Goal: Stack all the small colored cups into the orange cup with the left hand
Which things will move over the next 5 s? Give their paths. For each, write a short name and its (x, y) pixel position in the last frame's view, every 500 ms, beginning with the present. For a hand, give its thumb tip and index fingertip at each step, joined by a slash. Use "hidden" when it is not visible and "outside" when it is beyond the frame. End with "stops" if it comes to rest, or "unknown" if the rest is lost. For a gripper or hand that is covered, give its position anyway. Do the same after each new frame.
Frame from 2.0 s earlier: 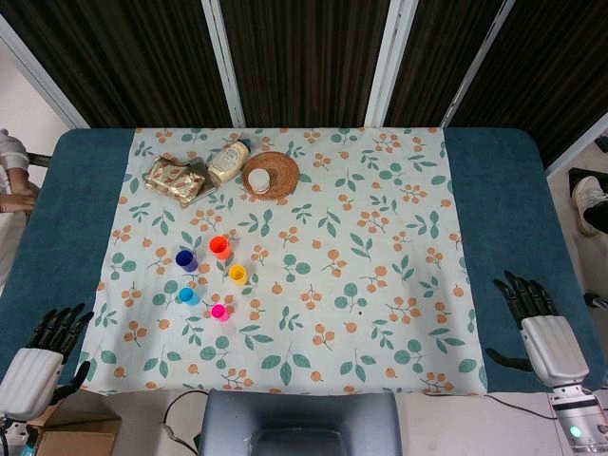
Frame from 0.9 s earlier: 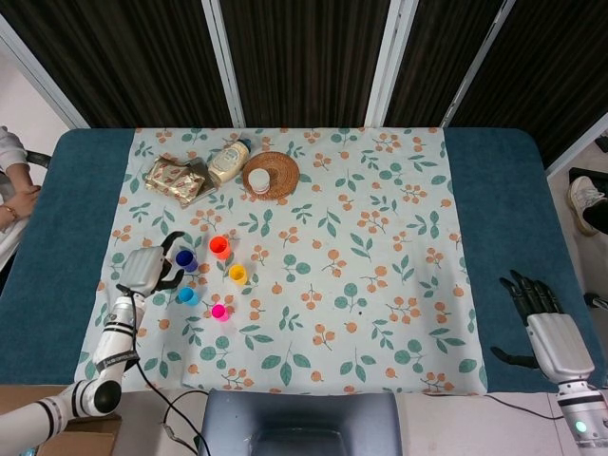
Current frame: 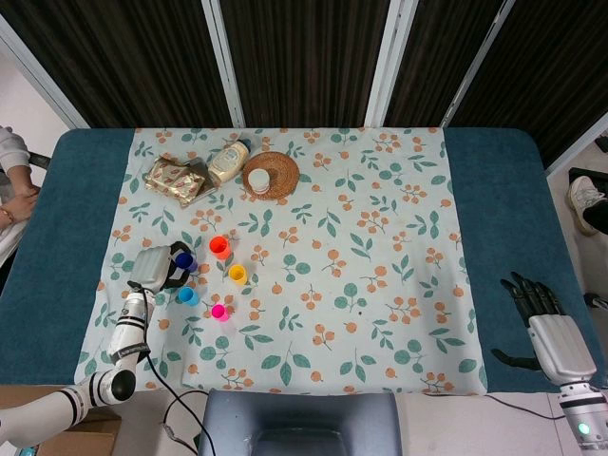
dark blue cup: (186, 261) (192, 236) (212, 240) (219, 245) stops
yellow cup: (237, 275) (237, 275) (237, 275) (237, 275) (237, 275) (237, 275) (237, 275) (236, 266) (219, 243) stops
left robot hand: (188, 270)/(191, 253) (195, 244)/(197, 226) (214, 249)/(216, 231) (220, 257)/(221, 217) (224, 290)/(230, 248) (236, 291)/(242, 261) (236, 286)/(241, 266) (234, 274)/(238, 256) (217, 251)/(219, 232) (213, 253)/(215, 234) (210, 272)/(211, 226)

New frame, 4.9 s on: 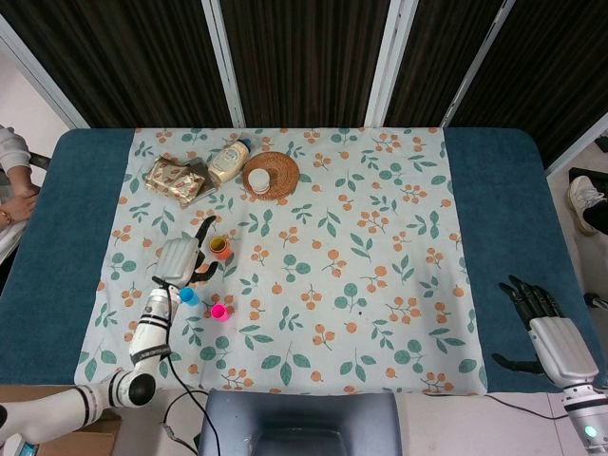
light blue cup: (188, 296) (188, 296) (187, 295) (192, 275) (210, 236) (219, 238) (216, 244) stops
left robot hand: (216, 262)/(216, 217) (186, 309)/(192, 266) (187, 305)/(191, 278) (194, 283)/(197, 267) (214, 244)/(216, 227) (221, 245)/(223, 229) (219, 253)/(221, 231) (226, 271)/(228, 227) (223, 312)/(229, 272) (221, 324)/(226, 299) (221, 311)/(226, 296)

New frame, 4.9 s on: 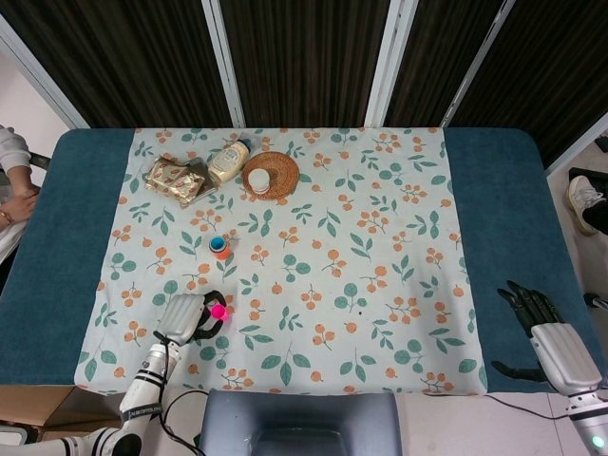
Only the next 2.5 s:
pink cup: (219, 313) (218, 267) (217, 235) (215, 239) (216, 246) (218, 244)
left robot hand: (221, 320)/(226, 305) (221, 274)/(224, 259) (220, 243)/(221, 227) (218, 246)/(219, 230) (212, 267)/(215, 241) (202, 294)/(209, 246)

